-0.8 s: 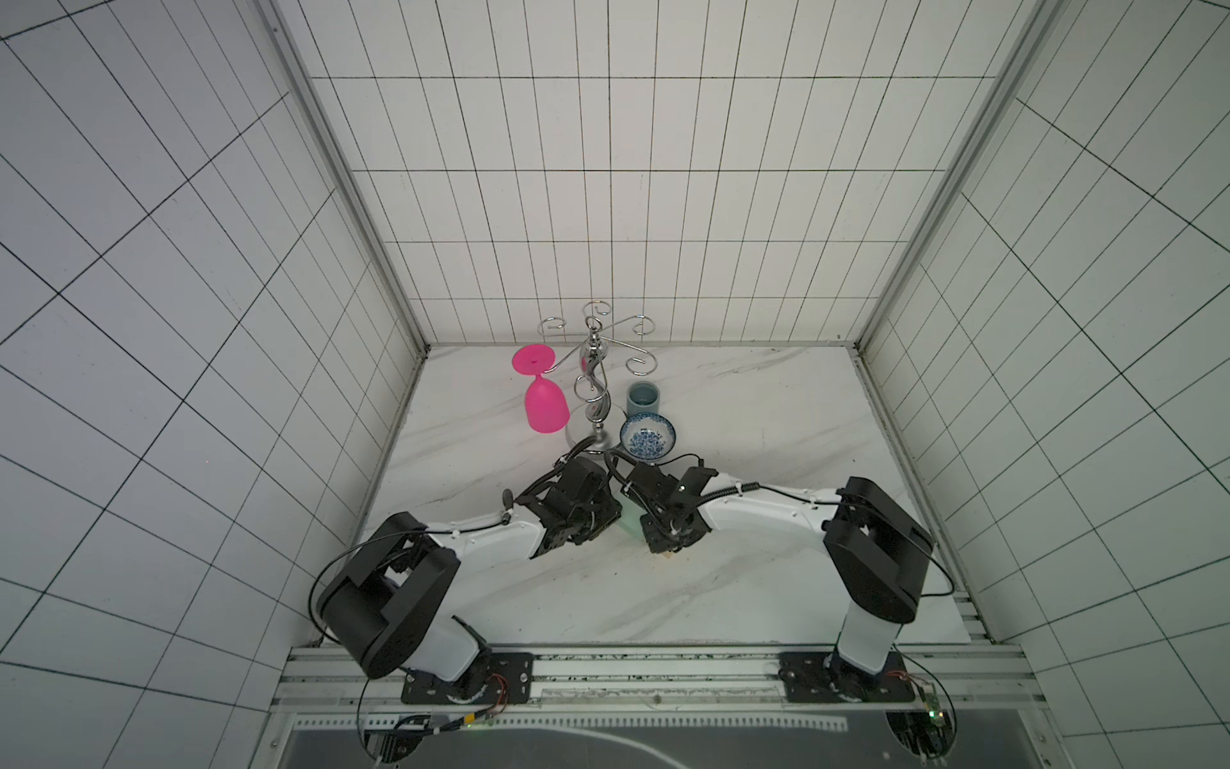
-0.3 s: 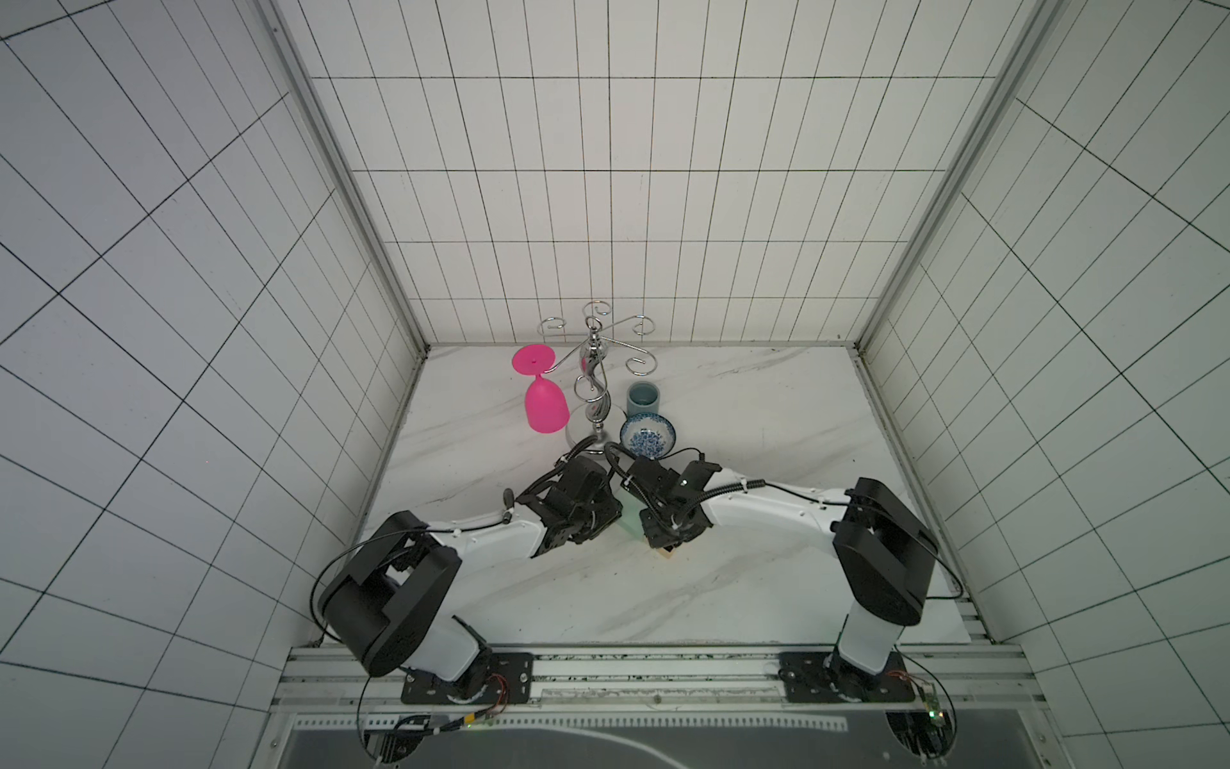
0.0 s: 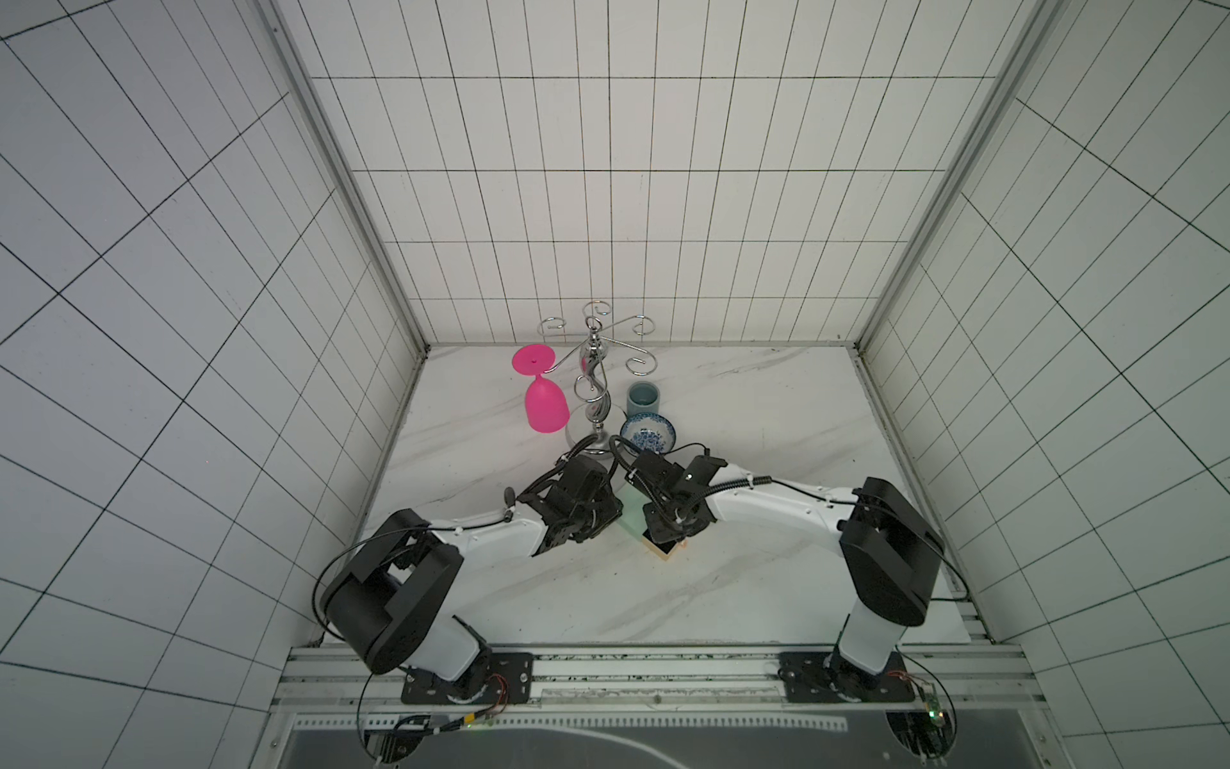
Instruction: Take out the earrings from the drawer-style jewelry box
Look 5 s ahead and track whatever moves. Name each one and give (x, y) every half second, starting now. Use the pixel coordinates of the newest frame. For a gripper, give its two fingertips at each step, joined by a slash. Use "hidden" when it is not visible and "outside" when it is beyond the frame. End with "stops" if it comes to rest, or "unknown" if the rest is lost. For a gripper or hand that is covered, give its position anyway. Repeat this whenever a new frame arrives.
tan drawer with black lining: (661, 527) (661, 527) (661, 527) (661, 527) (661, 527) (661, 527) (660, 527) (655, 523) (648, 515) (640, 505) (638, 504)
right gripper: (661, 534)/(665, 531) (705, 517)/(707, 512) (722, 520)/(724, 515) (726, 524)/(728, 516) (722, 535)/(722, 520) (705, 565)/(703, 550) (695, 562)/(695, 548) (683, 554)/(683, 540) (669, 541)/(669, 527) (663, 528)/(662, 513) (683, 513)/(678, 492)

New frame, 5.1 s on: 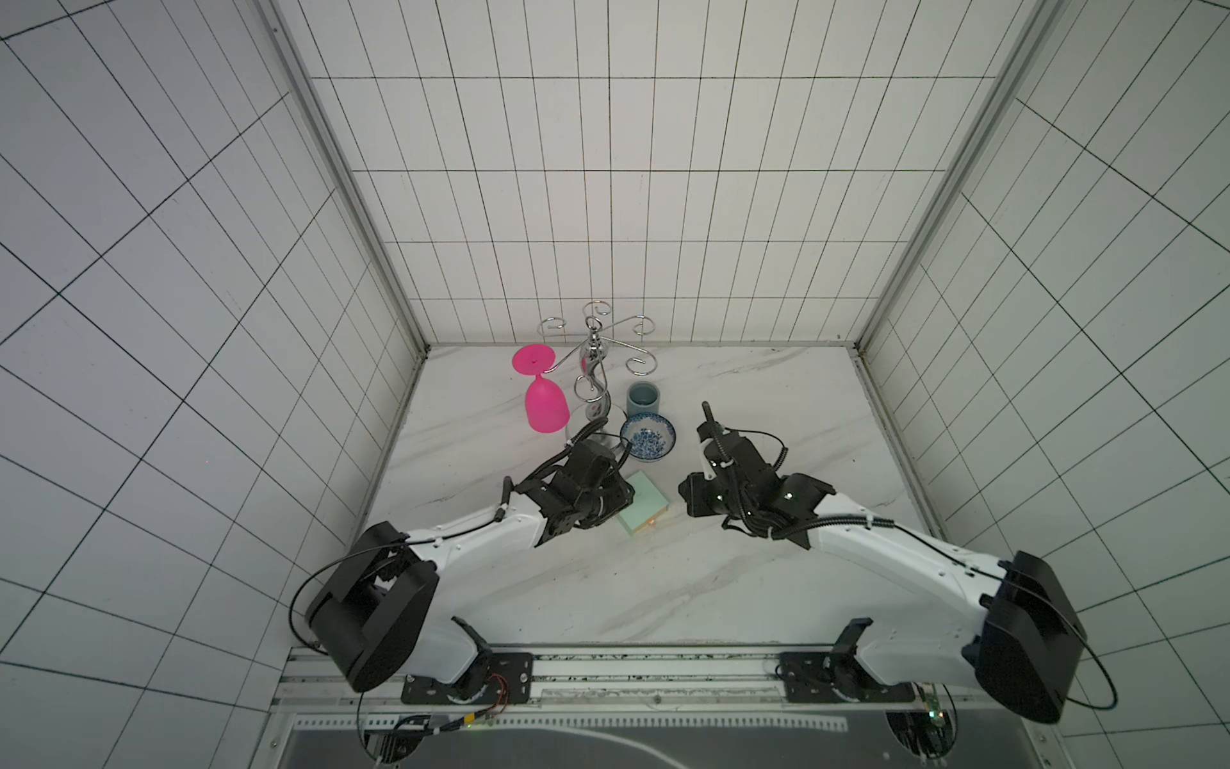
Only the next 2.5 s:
left gripper: (630, 500)/(621, 481) (576, 478)/(579, 455) (458, 491)/(532, 472) (461, 465)/(528, 453) (464, 445)/(530, 433) (465, 443)/(530, 434)
right gripper: (688, 509)/(682, 486) (750, 487)/(757, 459) (785, 474)/(859, 480) (790, 459)/(857, 465) stops

